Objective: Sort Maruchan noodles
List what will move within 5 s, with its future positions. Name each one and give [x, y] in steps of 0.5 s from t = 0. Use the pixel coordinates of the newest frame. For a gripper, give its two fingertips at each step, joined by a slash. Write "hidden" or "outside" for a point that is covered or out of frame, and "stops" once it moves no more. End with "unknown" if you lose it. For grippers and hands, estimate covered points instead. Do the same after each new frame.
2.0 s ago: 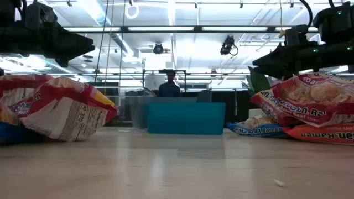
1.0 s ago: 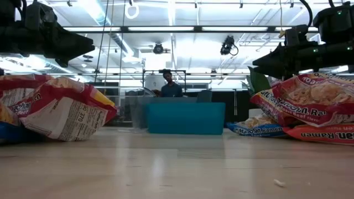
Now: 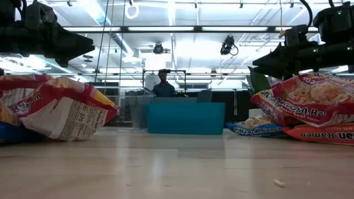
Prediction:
dark red and yellow ramen packet: [299, 98] [299, 98] [299, 98] [299, 98] [299, 98] [299, 98] [299, 98] [299, 99] [299, 99] [274, 92] [205, 55]
dark red roast beef ramen packet: [311, 99] [311, 99] [311, 99] [311, 99] [311, 99] [311, 99] [311, 99] [311, 101] [315, 108] [297, 117] [292, 119]
robot's left gripper: [95, 48]/[93, 42] [95, 48]/[93, 42] [95, 48]/[93, 42] [95, 48]/[93, 42] [95, 48]/[93, 42] [95, 48]/[93, 42] [94, 38]/[92, 31] [94, 37]/[92, 31] [93, 31]/[92, 26] [94, 32]/[92, 26] [94, 43]/[92, 33]
robot's right gripper: [252, 64]/[253, 70] [252, 64]/[253, 70] [252, 64]/[254, 70] [252, 63]/[253, 69] [252, 60]/[254, 67] [247, 62]/[247, 70] [221, 57]/[220, 64] [246, 91]/[246, 92] [270, 111]/[270, 111] [251, 87]/[251, 87] [191, 34]/[191, 34]

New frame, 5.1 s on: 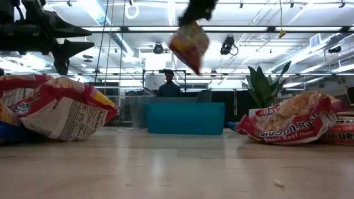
dark red and yellow ramen packet: [189, 46] [181, 67] [194, 92] hidden hidden hidden hidden hidden hidden hidden hidden
dark red roast beef ramen packet: [292, 119] [292, 119] [292, 119] [292, 119] [292, 119] [293, 119] [294, 119] [248, 95] [202, 72] [181, 66] [192, 88]
robot's left gripper: [94, 45]/[92, 35] [94, 54]/[92, 43] [94, 54]/[92, 44] [95, 46]/[94, 40] stops
robot's right gripper: [179, 25]/[179, 25] [173, 52]/[173, 52] [184, 91]/[184, 91] [190, 72]/[191, 74] [214, 86]/[212, 88] [237, 101]/[227, 105] [248, 127]/[238, 128] [241, 126]/[240, 126] [186, 61]/[185, 61] [174, 47]/[174, 47] [189, 73]/[189, 74]

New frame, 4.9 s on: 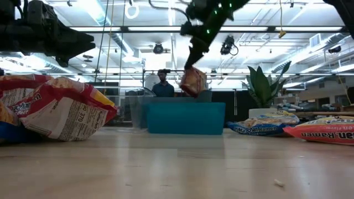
dark red roast beef ramen packet: [193, 82] [189, 109] stops
orange chicken ramen packet: hidden hidden hidden hidden hidden hidden hidden hidden [281, 69] [216, 74] [208, 96]
teal plastic bin: [186, 118] [186, 118] [186, 118] [186, 118] [186, 118] [186, 118] [186, 118] [186, 118] [186, 118] [186, 118] [196, 118]
robot's right gripper: [186, 68]/[186, 68] [199, 74]/[199, 75] [232, 88]/[230, 88] [276, 104]/[271, 105] [346, 97]/[326, 102] outside outside outside [246, 47]/[245, 47] [191, 54]/[191, 54] [189, 83]/[189, 83]

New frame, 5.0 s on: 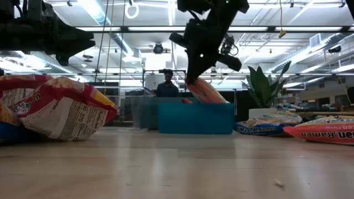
orange chicken ramen packet: [208, 96] [192, 103] [190, 118] [189, 121] [189, 121] [189, 121] [189, 121] [189, 121] [189, 121] [189, 121] hidden
orange chicken ramen packet: [329, 130] [329, 130] [329, 130] [329, 130] [329, 130] [330, 130] [327, 127] [234, 81] [200, 87] [215, 86] [205, 102]
robot's right gripper: [189, 83]/[189, 83] [190, 84]/[189, 84] [176, 75]/[173, 72] [218, 75]/[213, 79] [277, 114]/[265, 117] [302, 136]/[285, 136] [290, 123]/[289, 123] [230, 53]/[230, 53] [202, 62]/[202, 62] [212, 61]/[212, 61] [210, 88]/[210, 88]

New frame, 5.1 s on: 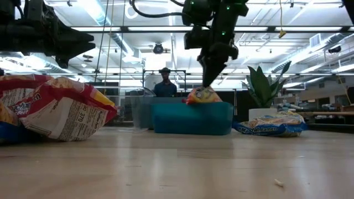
blue ramen packet: [270, 124] [275, 124] [278, 124] [278, 124] [279, 124] [275, 120] [266, 115] [265, 118] [264, 119] [252, 102] [189, 48]
robot's right gripper: [205, 88]/[205, 88] [221, 101]/[220, 102] [218, 80]/[216, 81] [248, 98]/[245, 98] [249, 123]/[246, 121] [253, 125]/[252, 124] [241, 79]/[241, 79] [248, 90]/[244, 90] [247, 111]/[244, 108] [248, 89]/[248, 89] [189, 23]/[189, 23]

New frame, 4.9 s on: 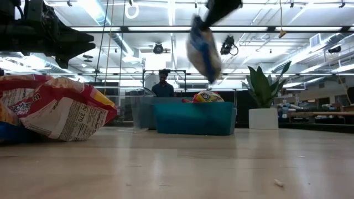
blue ramen packet: [204, 50] [143, 49] [131, 87] [114, 121] stops
dark red and white ramen packet: [23, 95] [23, 95] [23, 95] [23, 95] [23, 95] [23, 95] [23, 95] [23, 95] [31, 86] [49, 64] [83, 48]
robot's left gripper: [95, 46]/[94, 39] [96, 46]/[94, 40] [96, 50]/[94, 43] [96, 50]/[94, 43] [96, 49]/[94, 41] [93, 28]/[89, 17] [71, 53]/[70, 42] [40, 59]/[40, 52] [25, 84]/[22, 84] [18, 75]/[18, 75] [124, 17]/[124, 17]
robot's right gripper: [204, 31]/[204, 31] [141, 26]/[141, 26] [139, 63]/[139, 63] [154, 51]/[154, 49] [188, 40]/[188, 38] [204, 32]/[206, 34] [201, 38]/[202, 40] [201, 42]/[203, 43] stops

